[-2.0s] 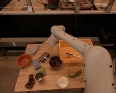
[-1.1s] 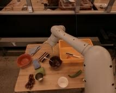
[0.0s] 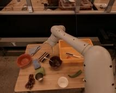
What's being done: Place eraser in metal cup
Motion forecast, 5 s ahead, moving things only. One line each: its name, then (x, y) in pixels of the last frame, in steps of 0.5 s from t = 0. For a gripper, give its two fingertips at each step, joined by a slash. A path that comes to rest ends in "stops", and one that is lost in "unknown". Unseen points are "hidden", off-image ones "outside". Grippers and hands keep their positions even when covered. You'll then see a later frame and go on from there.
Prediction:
striped eraser: (44, 57) (44, 57) (44, 57) (44, 57) (44, 57) (44, 57) (44, 57) (43, 57) (45, 53) (45, 49) (43, 54)
robot's right gripper: (52, 52)/(43, 45) (52, 52)/(43, 45) (52, 53)/(43, 45) (50, 56)/(42, 49) (50, 55)/(42, 49) (48, 56)/(39, 50) (47, 58)/(39, 54) (44, 57)/(41, 56) (46, 52)/(45, 52) (46, 47)/(46, 46) (44, 52)/(43, 52)

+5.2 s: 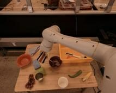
striped eraser: (42, 57) (41, 59) (35, 65) (29, 77) (31, 78) (33, 80) (35, 80) (38, 77) (39, 76) (38, 76) (37, 76)
robot's right gripper: (43, 55)/(42, 54) (42, 56)/(41, 55) (36, 61)/(35, 61) (27, 76)/(26, 76) (27, 79)/(26, 79) (31, 78)/(30, 78) (34, 78)/(33, 78) (37, 74)/(36, 74) (38, 74)/(37, 74) (40, 75)/(33, 74) (44, 76)/(29, 73)

